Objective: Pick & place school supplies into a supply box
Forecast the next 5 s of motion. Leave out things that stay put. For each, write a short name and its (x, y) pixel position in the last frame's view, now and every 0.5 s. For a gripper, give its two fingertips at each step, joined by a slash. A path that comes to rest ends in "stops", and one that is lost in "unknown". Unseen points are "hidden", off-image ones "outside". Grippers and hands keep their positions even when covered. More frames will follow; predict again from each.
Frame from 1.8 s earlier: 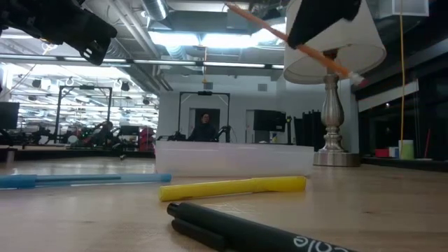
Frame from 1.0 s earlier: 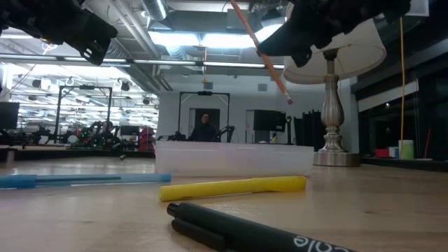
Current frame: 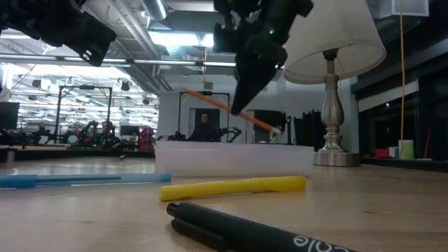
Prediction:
orange pencil: (232, 111) (235, 122) (236, 128) (237, 130) (237, 130) hidden hidden hidden hidden hidden hidden
robot's left gripper: (114, 36)/(114, 35) (114, 36)/(114, 35) (114, 36)/(113, 35) (114, 35)/(113, 35) (117, 37)/(117, 37) (118, 38)/(117, 38) (122, 57)/(122, 57) (125, 71)/(125, 71) (93, 54)/(93, 54) (39, 50)/(39, 49) outside
robot's right gripper: (233, 113)/(233, 113) (237, 124)/(237, 125) (240, 133)/(240, 133) (241, 133)/(240, 134) (241, 132)/(240, 134) (239, 112)/(238, 112) (263, 108)/(263, 108) (261, 92)/(261, 94) (259, 89)/(260, 90) (258, 80)/(258, 81) (264, 93)/(264, 94)

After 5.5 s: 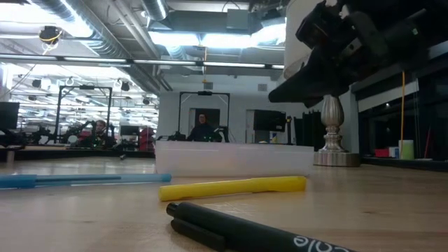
yellow highlighter: hidden hidden hidden hidden hidden hidden hidden (22, 137) (71, 62) (139, 43) (191, 51)
robot's left gripper: outside outside outside outside outside outside outside outside (66, 62)/(66, 61) (149, 43)/(148, 41) (193, 52)/(193, 51)
robot's right gripper: (270, 95)/(269, 97) (267, 84)/(266, 86) (267, 83)/(266, 85) (267, 83)/(266, 85) (267, 75)/(265, 78) (267, 71)/(265, 73) (268, 69)/(266, 72) (270, 65)/(269, 67) (268, 57)/(267, 58) (285, 49)/(284, 50) (281, 51)/(280, 53)

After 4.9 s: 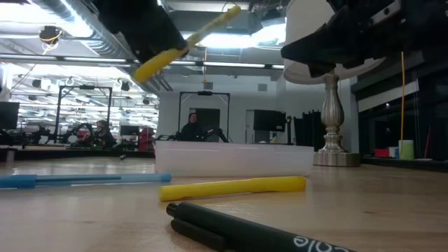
yellow highlighter: (188, 43) (199, 74) (203, 94) (207, 115) (242, 164) (245, 167) stops
robot's left gripper: (186, 50)/(185, 48) (199, 74)/(199, 73) (202, 92)/(202, 91) (206, 125)/(206, 125) (206, 128)/(206, 127) (187, 69)/(186, 67) (154, 45)/(154, 45) (143, 53)/(143, 53) (143, 53)/(143, 53) (143, 53)/(143, 53) (145, 47)/(145, 47)
robot's right gripper: (283, 49)/(282, 50) (277, 57)/(276, 58) (279, 61)/(277, 62) (277, 65)/(276, 66) (277, 65)/(276, 66) (277, 65)/(276, 66) (277, 64)/(276, 66) (274, 86)/(274, 86) (286, 104)/(287, 104) (292, 129)/(292, 129) (294, 139)/(294, 139)

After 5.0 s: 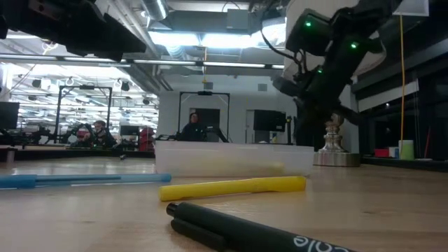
black pen: hidden hidden hidden hidden hidden hidden hidden (301, 157) (310, 115) (316, 81) (312, 63)
robot's left gripper: (145, 47)/(145, 47) (145, 47)/(145, 47) (145, 47)/(145, 47) (145, 47)/(144, 47) (145, 47)/(144, 47) (145, 47)/(144, 47) (145, 47)/(144, 47) (144, 46)/(144, 46) (144, 46)/(144, 46) (135, 41)/(135, 40) (135, 42)/(134, 42)
robot's right gripper: (294, 139)/(294, 139) (290, 131)/(291, 131) (291, 132)/(292, 132) (287, 133)/(297, 135) (292, 160)/(302, 162) (288, 166)/(299, 168) (305, 172)/(314, 172) (308, 176)/(311, 175) (310, 136)/(312, 136) (309, 75)/(310, 76) (301, 65)/(301, 67)

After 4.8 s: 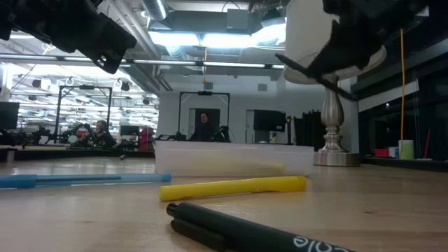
black pen: (315, 77) (308, 43) (306, 32) (295, 37) (269, 54) (246, 87) (237, 127) hidden hidden hidden hidden
robot's left gripper: (135, 42)/(135, 42) (135, 42)/(135, 42) (135, 42)/(135, 42) (138, 44)/(138, 44) (147, 50)/(147, 50) (147, 49)/(147, 49) (147, 50)/(147, 50) (148, 50)/(147, 50) (150, 53)/(150, 52) (150, 53)/(150, 53) (159, 65)/(159, 65)
robot's right gripper: (306, 74)/(306, 75) (303, 37)/(302, 39) (299, 22)/(297, 25) (292, 30)/(290, 32) (271, 35)/(270, 36) (238, 85)/(237, 86) (234, 131)/(232, 131) (236, 134)/(234, 134) (256, 107)/(252, 108) (277, 87)/(277, 87) (281, 83)/(280, 84)

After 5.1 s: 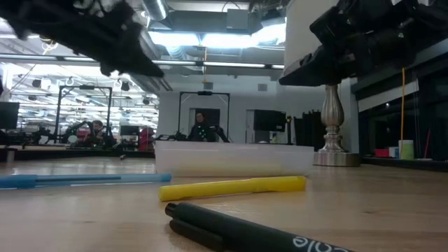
robot's left gripper: (162, 73)/(163, 73) (147, 93)/(147, 93) (136, 100)/(137, 100) (128, 103)/(129, 103) (122, 109)/(131, 108) (121, 138)/(130, 137) (123, 148)/(132, 147) (120, 147)/(129, 146) (119, 153)/(128, 153) (122, 155)/(131, 154) (121, 157)/(130, 157)

